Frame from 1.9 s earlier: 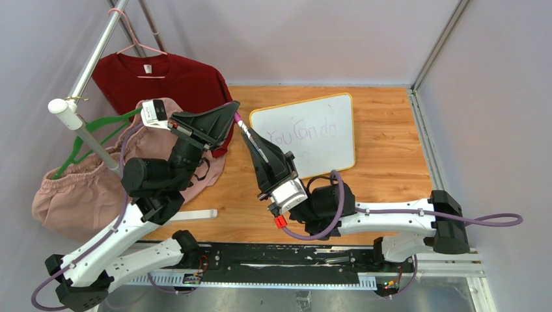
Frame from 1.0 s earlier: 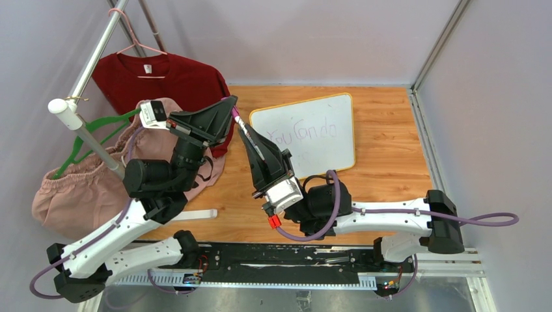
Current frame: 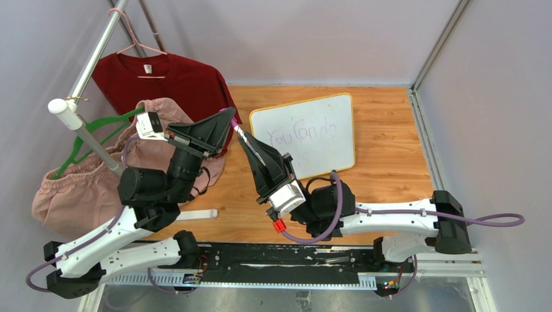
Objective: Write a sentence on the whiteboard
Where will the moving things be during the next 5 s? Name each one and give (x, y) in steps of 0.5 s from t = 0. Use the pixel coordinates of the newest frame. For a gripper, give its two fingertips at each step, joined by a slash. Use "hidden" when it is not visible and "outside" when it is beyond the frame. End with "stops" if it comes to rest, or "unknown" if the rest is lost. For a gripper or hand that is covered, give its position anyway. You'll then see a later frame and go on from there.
white marker with magenta cap: (248, 141) (244, 153) (238, 154) (237, 161) (247, 176) (245, 180) (242, 179) (245, 179) (283, 187) (309, 201) (315, 208)
robot's left gripper: (237, 110)/(236, 109) (234, 122)/(233, 122) (220, 121)/(220, 120) (228, 129)/(229, 130) (244, 146)/(246, 147) (241, 152)/(243, 154) (240, 152)/(241, 154) (240, 152)/(243, 155) (211, 152)/(230, 160) (200, 160)/(228, 167) (194, 165)/(221, 172)
robot's right gripper: (240, 134)/(243, 133) (234, 158)/(242, 150) (238, 182)/(254, 159) (269, 160)/(283, 135) (256, 176)/(262, 158) (245, 175)/(250, 160) (239, 178)/(241, 171) (239, 178)/(239, 177) (286, 188)/(286, 187) (311, 205)/(312, 205) (315, 207)/(316, 207)

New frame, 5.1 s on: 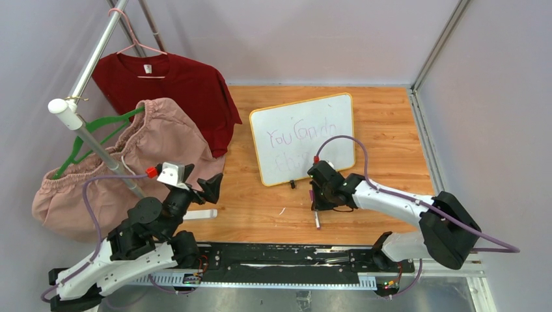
robot's left gripper: (195, 165)/(222, 172) (198, 165)/(225, 173) (199, 165)/(226, 174) (199, 165)/(226, 174) (199, 166)/(226, 174) (201, 166)/(228, 175) (201, 166)/(228, 175) (202, 166)/(229, 175) (213, 170)/(240, 174) (226, 170)/(253, 167) (231, 150)/(259, 157)
robot's right gripper: (314, 208)/(315, 208) (315, 207)/(316, 207) (315, 208)/(317, 208) (313, 207)/(317, 206) (315, 210)/(320, 210) (315, 214)/(319, 214) (312, 213)/(316, 213) (310, 210)/(321, 211) (315, 190)/(327, 188) (323, 161)/(348, 159) (336, 141)/(367, 138)

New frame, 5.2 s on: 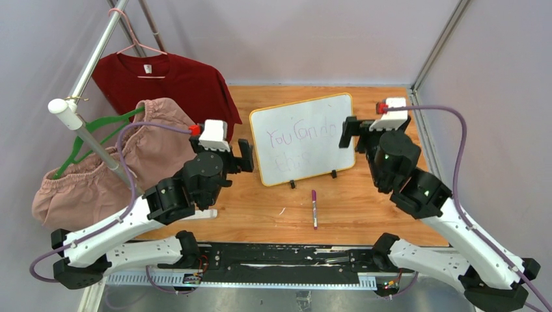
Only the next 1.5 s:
robot's left gripper: (221, 141)/(251, 143) (209, 118)/(240, 114) (185, 126)/(219, 125) (177, 127)/(211, 127)
robot's right gripper: (345, 122)/(378, 121) (348, 92)/(384, 92) (391, 126)/(428, 128) (381, 132)/(416, 130)

